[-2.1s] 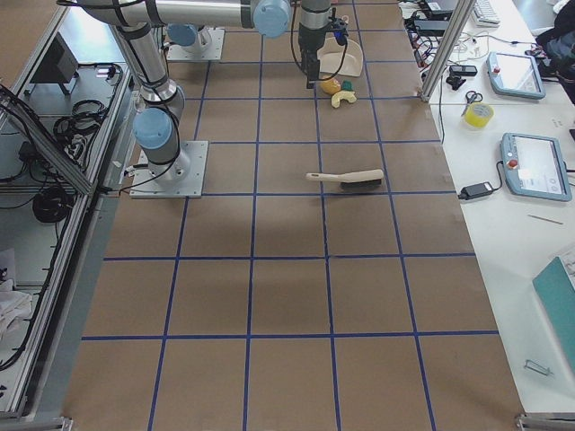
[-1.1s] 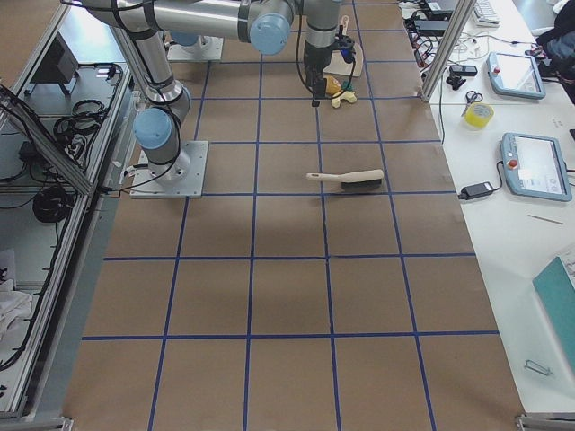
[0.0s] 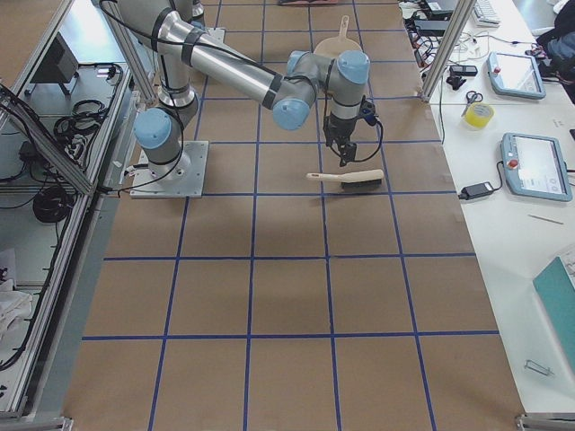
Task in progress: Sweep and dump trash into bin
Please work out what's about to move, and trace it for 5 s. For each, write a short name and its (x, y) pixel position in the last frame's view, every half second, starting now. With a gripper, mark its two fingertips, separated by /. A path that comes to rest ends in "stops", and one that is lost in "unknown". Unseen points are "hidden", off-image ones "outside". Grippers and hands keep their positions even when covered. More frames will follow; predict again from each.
beige hand brush with black bristles: (351, 179) (351, 179) (351, 179) (351, 178) (351, 177) (350, 173) (350, 168) (349, 162) (345, 140) (338, 125) (333, 115)
robot's left gripper: (330, 2)/(312, 5) (340, 13)/(321, 14) (350, 17)/(331, 19) (347, 19)/(329, 19) (346, 24)/(328, 23) (347, 25)/(329, 24) (346, 28)/(329, 27) (345, 28)/(331, 28) (350, 24)/(335, 24) stops
robot's right gripper: (330, 151)/(342, 170) (323, 162)/(333, 182) (321, 168)/(328, 188) (320, 172)/(326, 188) (320, 174)/(324, 187) (320, 178)/(322, 183) (321, 172)/(322, 178) (320, 153)/(320, 159) (316, 135)/(316, 140) (311, 118)/(310, 123) (304, 106)/(304, 111)

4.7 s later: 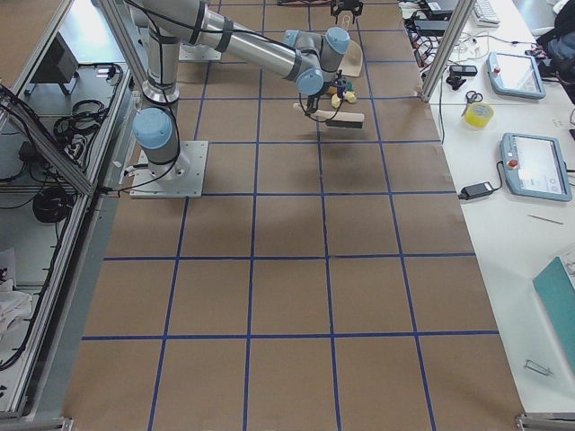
beige hand brush with black bristles: (335, 118) (331, 112) (327, 106) (327, 103) (328, 95) (328, 84) (328, 73) (328, 68) stops
orange potato-like lump: (330, 85) (330, 85) (330, 85) (330, 85) (330, 79) (330, 70) (330, 61) (330, 57) stops
green and yellow sponge: (347, 87) (347, 87) (347, 87) (347, 87) (349, 82) (353, 74) (357, 66) (358, 63) stops
pale curved bread piece: (343, 98) (343, 98) (343, 98) (343, 97) (344, 91) (344, 81) (345, 71) (345, 67) stops
robot's right gripper: (307, 111)/(307, 116) (302, 103)/(302, 108) (299, 99)/(299, 104) (302, 99)/(302, 103) (304, 96)/(304, 100) (305, 85)/(305, 89) (302, 70)/(301, 74) (301, 57)/(300, 61) (301, 53)/(299, 58) (298, 59)/(296, 62) (298, 63)/(296, 66)

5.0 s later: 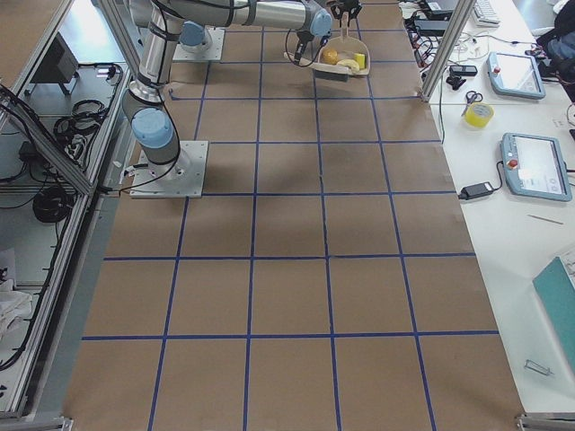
beige hand brush with black bristles: (324, 69) (336, 98) (347, 126) (356, 152) (359, 169) (359, 174) (357, 177) stops
beige dustpan: (344, 54) (343, 34) (343, 15) (342, 4) hidden hidden hidden hidden hidden hidden hidden
orange potato-like lump: (330, 56) (329, 36) (328, 17) (327, 7) hidden hidden hidden hidden hidden hidden hidden
green and yellow sponge: (359, 60) (357, 39) (355, 18) (354, 7) hidden hidden hidden hidden hidden hidden hidden
pale curved bread piece: (348, 65) (348, 44) (348, 23) (348, 13) hidden hidden hidden hidden hidden hidden hidden
robot's left gripper: (348, 27)/(341, 27) (348, 19)/(341, 20) outside outside outside outside outside outside stops
robot's right gripper: (298, 63)/(297, 67) (307, 86)/(307, 90) (318, 118)/(317, 123) (324, 148)/(324, 153) (329, 168)/(329, 173) (328, 172)/(328, 177) (327, 176)/(327, 181) (325, 177)/(325, 182) (326, 172)/(327, 186) (333, 155)/(335, 174) (328, 141)/(330, 161)

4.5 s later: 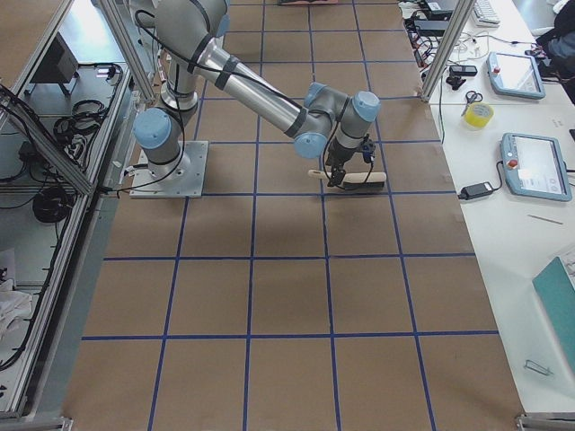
robot's right gripper: (333, 156)/(335, 176) (328, 142)/(330, 161) (326, 133)/(328, 153) (322, 102)/(324, 121) (317, 76)/(318, 96) (311, 69)/(314, 88) (306, 63)/(311, 81) stops

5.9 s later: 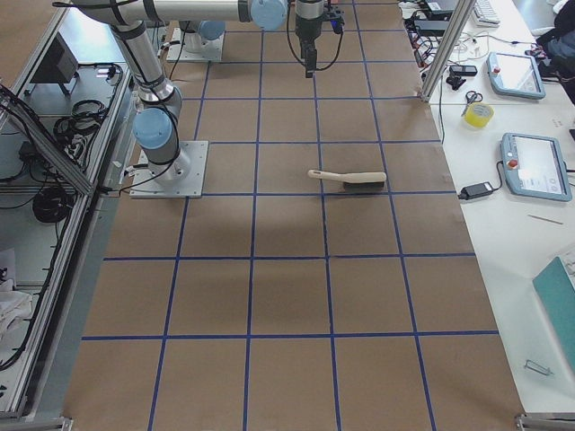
beige dustpan: hidden hidden hidden hidden (350, 3) (342, 30) (338, 37) (339, 44) (341, 50) (342, 54) (342, 55)
robot's left gripper: outside outside outside outside outside (343, 1)/(336, 1) (345, 8)/(338, 7) (348, 17)/(341, 16) (348, 23)/(341, 22) (349, 23)/(341, 23) (352, 17)/(340, 17)

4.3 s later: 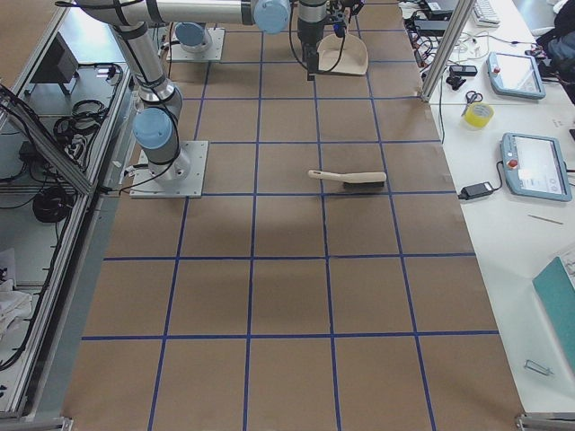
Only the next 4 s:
robot's left gripper: (348, 24)/(342, 23) (351, 20)/(340, 20) (349, 9)/(338, 11) outside/(327, 1) outside outside outside outside outside

